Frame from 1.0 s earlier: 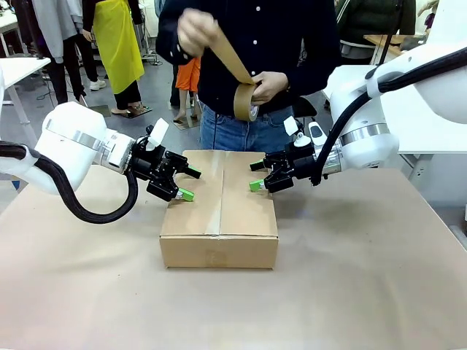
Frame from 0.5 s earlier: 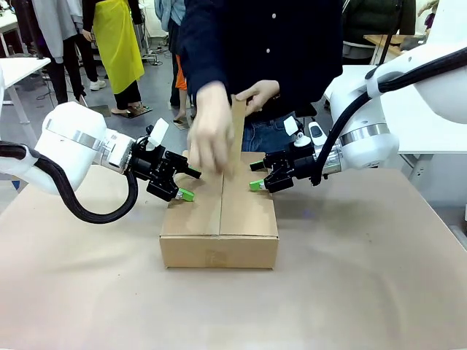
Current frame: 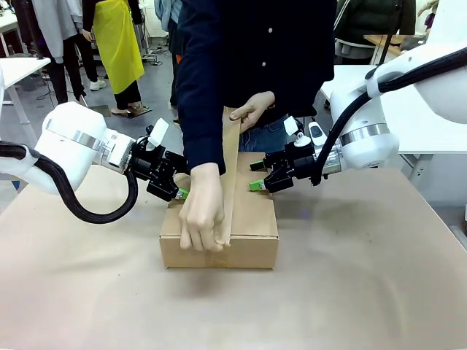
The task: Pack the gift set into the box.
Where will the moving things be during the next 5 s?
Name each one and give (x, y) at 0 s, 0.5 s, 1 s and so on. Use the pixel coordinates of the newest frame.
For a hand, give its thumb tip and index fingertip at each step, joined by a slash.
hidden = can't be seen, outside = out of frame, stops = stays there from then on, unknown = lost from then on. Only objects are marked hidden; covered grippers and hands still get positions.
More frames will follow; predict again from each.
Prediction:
roll of brown packing tape: (231, 125) (229, 129) (228, 130) (227, 131) (226, 131) (226, 131) (227, 138) (228, 149) hidden hidden hidden
hand on the left: (227, 243)/(220, 249) (227, 251)/(221, 258) (242, 245)/(225, 260) (256, 222)/(231, 255) (251, 190)/(231, 227) (250, 168)/(231, 205) (250, 155)/(232, 189) (246, 141)/(234, 170) (241, 138)/(236, 155) outside outside
hand on the right: (230, 117)/(240, 133) (227, 121)/(237, 136) (225, 122)/(236, 138) (224, 124)/(235, 139) (223, 125)/(234, 139) (222, 124)/(234, 140) (227, 130)/(236, 143) (231, 140)/(239, 150) (233, 145)/(244, 155) outside outside

